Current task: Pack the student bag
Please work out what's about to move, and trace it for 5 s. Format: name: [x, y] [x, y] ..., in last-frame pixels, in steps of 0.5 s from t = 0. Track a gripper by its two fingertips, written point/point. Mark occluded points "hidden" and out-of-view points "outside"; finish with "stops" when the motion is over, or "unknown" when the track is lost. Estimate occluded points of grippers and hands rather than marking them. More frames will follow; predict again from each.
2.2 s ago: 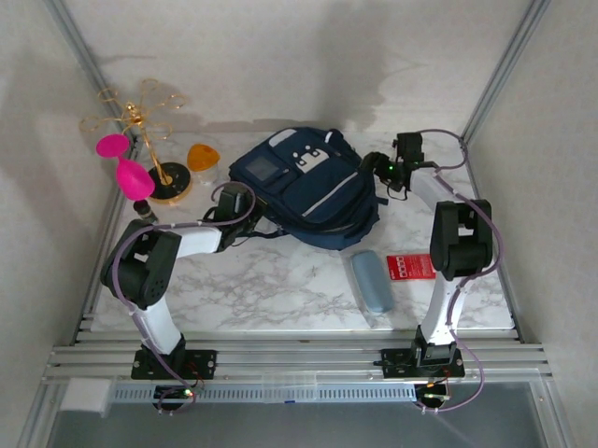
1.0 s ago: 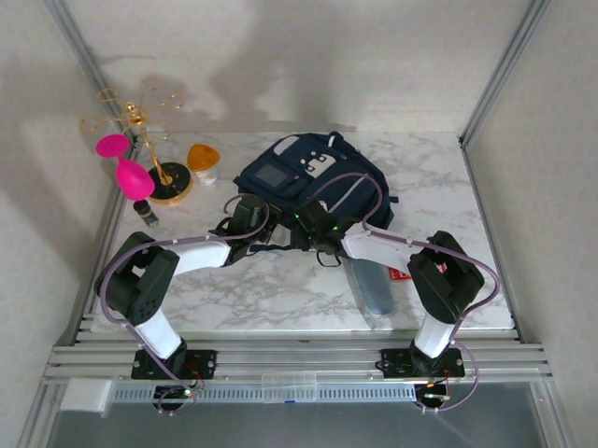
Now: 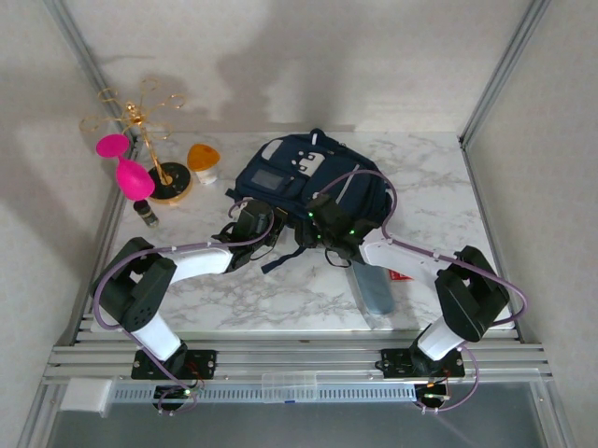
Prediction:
navy blue backpack: [313, 184] [313, 184] [312, 184] [312, 184] [313, 182] [312, 181] [311, 182] [306, 182] [301, 181] [294, 182] [285, 185]
robot's left gripper: [284, 215]/[284, 215] [284, 216]/[284, 216] [283, 216]/[283, 216] [281, 218]/[281, 218] [270, 197]/[270, 197] [266, 216]/[273, 203] [299, 220]/[301, 214] [273, 204]/[273, 204] [280, 225]/[288, 208] [288, 221]/[288, 221] [239, 211]/[245, 199]
robot's right gripper: [300, 232]/[313, 232] [300, 232]/[312, 233] [313, 234]/[319, 234] [310, 235]/[314, 235] [326, 233]/[327, 233] [315, 237]/[315, 237] [314, 237]/[314, 237] [332, 231]/[332, 231] [315, 232]/[315, 232] stops

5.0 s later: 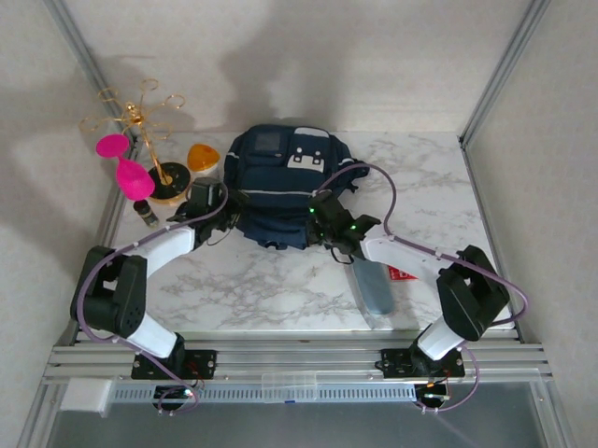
navy blue backpack: [285, 185] [285, 186] [283, 189] [278, 192] [279, 196] [279, 196] [280, 196] [280, 195] [288, 193] [294, 189] [290, 188]
robot's left gripper: [239, 211]/[245, 200] [277, 240]/[282, 219] [274, 227]/[274, 227] [234, 232]/[234, 232] [217, 236]/[223, 227] [224, 222]/[233, 210] [237, 218]/[246, 205] [241, 221]/[251, 208] [245, 222]/[257, 210] [249, 191]/[262, 179] [248, 193]/[265, 180]
robot's right gripper: [314, 228]/[314, 228] [307, 234]/[307, 234] [311, 232]/[311, 232] [329, 219]/[329, 219] [332, 222]/[339, 221] [308, 206]/[326, 207] [313, 188]/[330, 191] [320, 181]/[335, 184] [325, 178]/[325, 178] [339, 197]/[339, 197] [324, 191]/[324, 191]

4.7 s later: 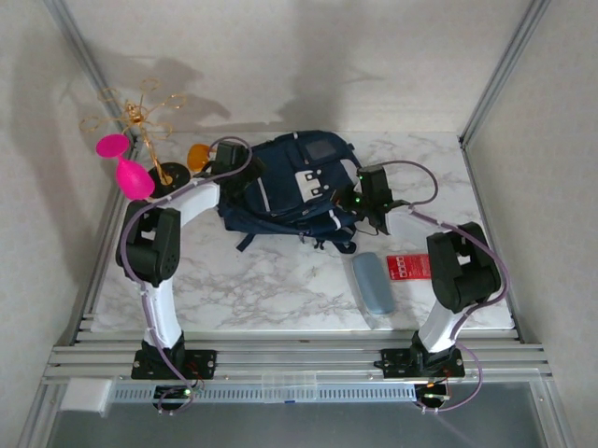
robot's left gripper: [244, 181]/[259, 168] [263, 208]/[281, 197] [272, 233]/[279, 228] [263, 237]/[268, 232] [261, 236]/[266, 231] [260, 233]/[266, 228] [252, 222]/[259, 217] [278, 215]/[291, 211] [285, 217]/[298, 218] [292, 210]/[294, 211] [275, 207]/[276, 207]
robot's right gripper: [333, 199]/[333, 199] [325, 192]/[327, 193] [309, 194]/[325, 192] [299, 208]/[318, 195] [301, 204]/[312, 194] [303, 187]/[303, 187] [301, 194]/[301, 194] [301, 193]/[301, 193] [301, 191]/[301, 191] stops

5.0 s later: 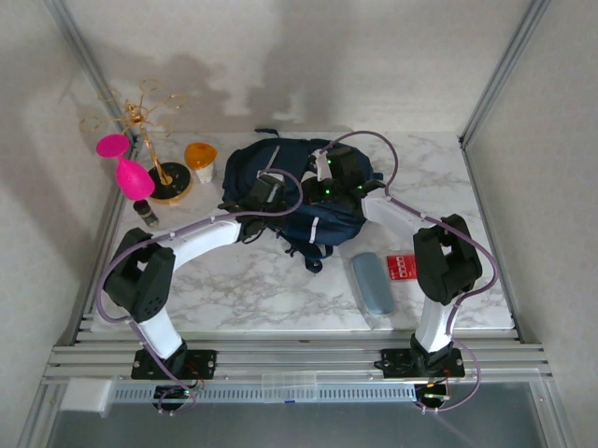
navy blue backpack: [299, 191] [298, 188] [298, 184] [298, 182] [299, 180] [301, 179] [306, 181] stops
robot's left gripper: [275, 207]/[276, 207] [273, 208]/[273, 208] [274, 211]/[274, 212] [287, 210]/[287, 210] [286, 212]/[286, 212] [280, 211]/[280, 211] [284, 217]/[295, 215] [285, 219]/[293, 214] [290, 215]/[298, 209] [305, 219]/[312, 213] [308, 209]/[311, 207]
robot's right gripper: [304, 188]/[304, 188] [294, 195]/[307, 193] [312, 214]/[321, 216] [328, 186]/[342, 193] [301, 199]/[311, 211] [302, 200]/[302, 200] [316, 202]/[316, 202] [317, 196]/[317, 196] stops

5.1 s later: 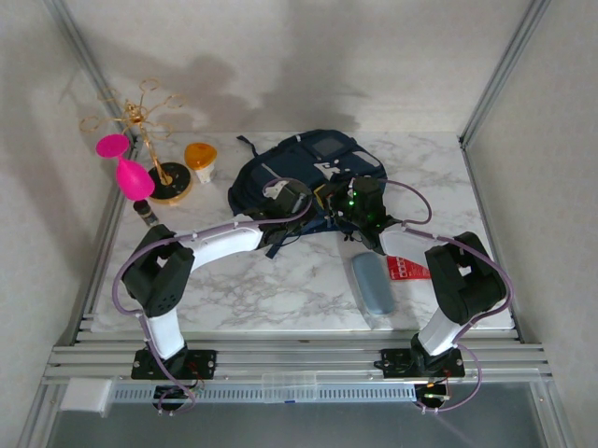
navy blue backpack: [306, 186] [305, 187] [308, 189] [311, 191] [307, 190] [300, 192] [305, 194] [302, 195] [298, 196] [294, 197] [292, 196]
robot's left gripper: [308, 209]/[309, 208] [298, 210]/[298, 210] [281, 217]/[281, 217] [283, 221]/[284, 221] [281, 223]/[282, 223] [269, 232]/[270, 231] [264, 231]/[264, 231] [264, 231]/[264, 231] [264, 229]/[264, 229] [255, 236]/[255, 236] [246, 228]/[246, 228]
robot's right gripper: [316, 192]/[316, 192] [316, 193]/[317, 193] [327, 187]/[332, 196] [304, 196]/[318, 221] [304, 200]/[306, 203] [298, 198]/[302, 200] [322, 188]/[338, 197] [298, 213]/[318, 234] [301, 213]/[309, 223] [310, 200]/[311, 200] [328, 196]/[329, 196]

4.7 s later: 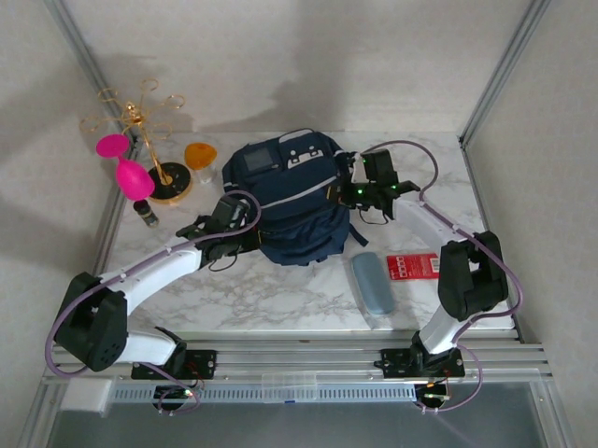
light blue pencil case: [372, 283] [372, 283] [372, 283] [370, 283] [363, 281] [357, 278] [356, 274] [363, 260] [376, 242] stops
robot's left gripper: [253, 237]/[253, 237] [246, 223]/[246, 223] [245, 233]/[259, 228] [312, 263]/[328, 257] [326, 271]/[340, 265] [343, 274]/[348, 273] [344, 272]/[345, 272] [336, 258]/[347, 256] [295, 216]/[317, 225] [298, 211]/[317, 225] [303, 210]/[313, 217]
robot's right gripper: [330, 196]/[331, 196] [327, 195]/[328, 195] [348, 202]/[370, 211] [373, 258]/[399, 276] [355, 277]/[375, 295] [358, 281]/[374, 296] [356, 282]/[362, 287] [364, 265]/[367, 268] [376, 248]/[378, 251] stops

